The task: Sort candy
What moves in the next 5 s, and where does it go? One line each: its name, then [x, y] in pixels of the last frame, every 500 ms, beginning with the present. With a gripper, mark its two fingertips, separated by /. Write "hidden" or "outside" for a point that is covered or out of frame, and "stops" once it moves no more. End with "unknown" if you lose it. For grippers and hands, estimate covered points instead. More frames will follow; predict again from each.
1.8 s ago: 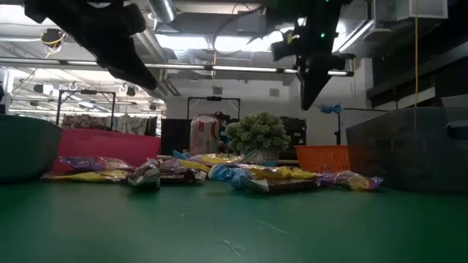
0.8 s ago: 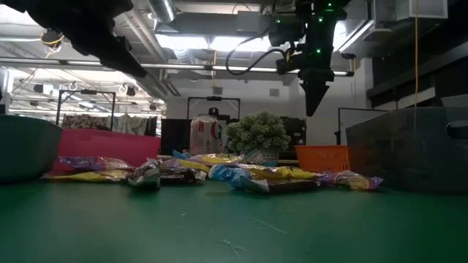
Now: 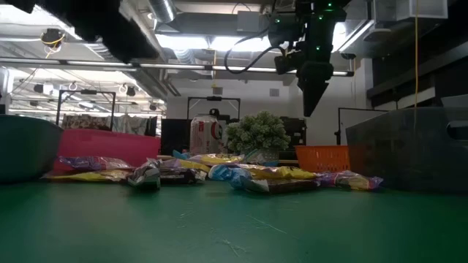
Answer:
purple candy packet: [97, 164] [97, 164] [98, 163] [97, 162] [95, 162] [105, 148] [121, 102] [113, 102] [97, 115] [97, 124] hidden
robot's left gripper: [157, 56]/[144, 43] [146, 127]/[133, 125] [141, 164]/[129, 168] [136, 175]/[129, 177] [133, 173]/[130, 174] [140, 150]/[140, 150] [157, 101]/[157, 101] [141, 104]/[141, 104] [123, 118]/[123, 118] stops
robot's right gripper: [307, 116]/[307, 116] [307, 116]/[307, 116] [307, 116]/[307, 116] [307, 116]/[307, 116] [307, 116]/[307, 116] [306, 116]/[306, 116] [304, 116]/[304, 116] [301, 115]/[301, 115] [300, 115]/[300, 115] [300, 115]/[300, 115] [287, 108]/[287, 110]

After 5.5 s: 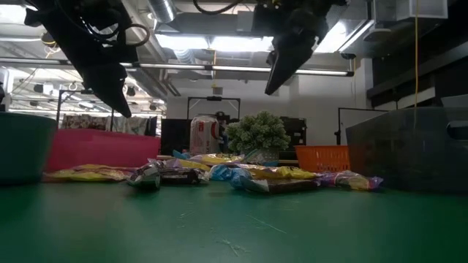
blue and green candy packet: [260, 159] [260, 159] [260, 159] [260, 159] [260, 159] [260, 159] [260, 158] [261, 156] [239, 133] [216, 118] [188, 100]
robot's left gripper: [127, 114]/[130, 115] [128, 114]/[130, 115] [128, 114]/[130, 115] [128, 114]/[130, 115] [128, 114]/[130, 115] [130, 113]/[132, 114] [131, 113]/[133, 114] [137, 111]/[139, 110] [146, 105]/[146, 103] [166, 84]/[166, 80] [166, 84]/[166, 80]
robot's right gripper: [270, 92]/[268, 94] [283, 132]/[279, 132] [260, 154]/[256, 150] [258, 164]/[255, 160] [257, 173]/[255, 169] [254, 174]/[254, 174] [256, 173]/[256, 173] [253, 155]/[253, 155] [229, 121]/[229, 121] [208, 107]/[208, 107] [180, 82]/[180, 82]

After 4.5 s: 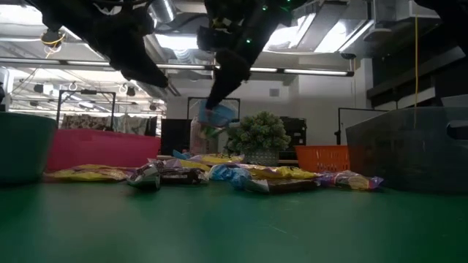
blue and green candy packet: [216, 118] [188, 100] [174, 89] [173, 85] [173, 85] [173, 84] [170, 83] [168, 85] [150, 84] [134, 90] [120, 101]
robot's left gripper: [166, 84]/[166, 80] [166, 84]/[166, 80] [166, 84]/[166, 80] [167, 83]/[166, 79] [166, 81]/[166, 81] [166, 82]/[166, 82] [165, 84]/[165, 84] [162, 87]/[162, 87] [145, 85]/[145, 85] [125, 94]/[125, 94] [112, 104]/[112, 104]
robot's right gripper: [208, 107]/[208, 107] [180, 82]/[180, 82] [170, 70]/[170, 70] [164, 60]/[164, 60] [164, 60]/[164, 60] [162, 58]/[164, 60] [177, 55]/[180, 58] [227, 66]/[228, 70] [264, 75]/[262, 80] [306, 85]/[299, 90] [344, 109]/[334, 113]

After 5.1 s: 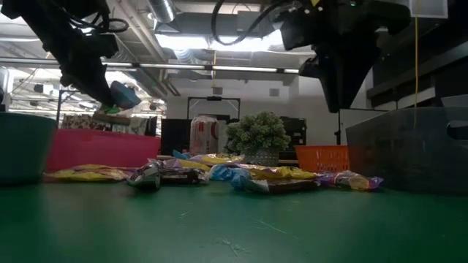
yellow and pink candy packet: [215, 159] [215, 159] [215, 159] [215, 159] [215, 159] [215, 159] [215, 159] [210, 159] [208, 159] [206, 159] [201, 158]
robot's left gripper: [112, 104]/[112, 104] [111, 105]/[114, 103] [114, 103]/[119, 99] [116, 102]/[121, 98] [117, 101]/[122, 98] stops
robot's right gripper: [344, 109]/[334, 113] [333, 118]/[324, 120] [288, 106]/[282, 106] [249, 103]/[250, 105] [236, 134]/[240, 137] [238, 145]/[245, 151] [238, 152]/[244, 157] [229, 155]/[236, 162] [228, 154]/[235, 161] [229, 155]/[233, 160] [229, 156]/[229, 156]

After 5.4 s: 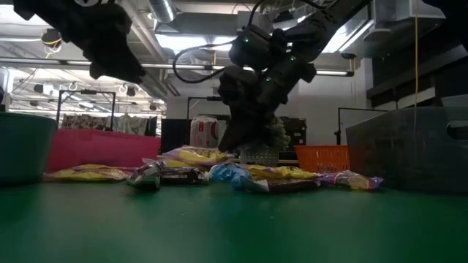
yellow and pink candy packet: [196, 156] [190, 151] [187, 149] [184, 147] [179, 145] [177, 143] [175, 142] [176, 137] [174, 120] [102, 87] [20, 100]
robot's left gripper: [142, 80]/[144, 73] [154, 95]/[156, 87] [160, 124]/[164, 116] [165, 137]/[170, 128] [171, 137]/[175, 127] [172, 137]/[174, 132] [173, 135]/[174, 134] [174, 131]/[174, 131] [172, 110]/[172, 110] [106, 78]/[106, 77] outside
robot's right gripper: [221, 150]/[221, 150] [214, 143]/[214, 143] [211, 140]/[211, 140] [206, 135]/[206, 135] [205, 134]/[205, 134] [200, 128]/[200, 128] [200, 128]/[200, 129] [198, 123]/[202, 132] [204, 110]/[207, 119] [217, 113]/[219, 122] [218, 115]/[221, 124]

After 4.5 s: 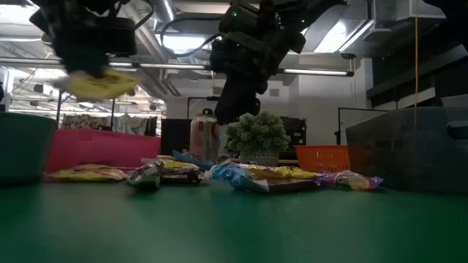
yellow and pink candy packet: [97, 85] [15, 101] [31, 108] hidden hidden hidden hidden hidden hidden hidden hidden
robot's left gripper: [98, 77]/[97, 76] outside [25, 109]/[23, 105] [45, 112]/[37, 97] [66, 99]/[57, 81] [122, 83]/[119, 66] [156, 85]/[158, 72] [167, 118]/[171, 109] [184, 141]/[191, 134] [183, 157]/[190, 153] [185, 156]/[188, 154]
robot's right gripper: [217, 114]/[219, 123] [218, 115]/[221, 124] [218, 115]/[221, 124] [218, 115]/[221, 124] [218, 115]/[221, 124] [225, 116]/[227, 125] [255, 92]/[255, 99] [305, 92]/[299, 98] [275, 98]/[271, 103] stops

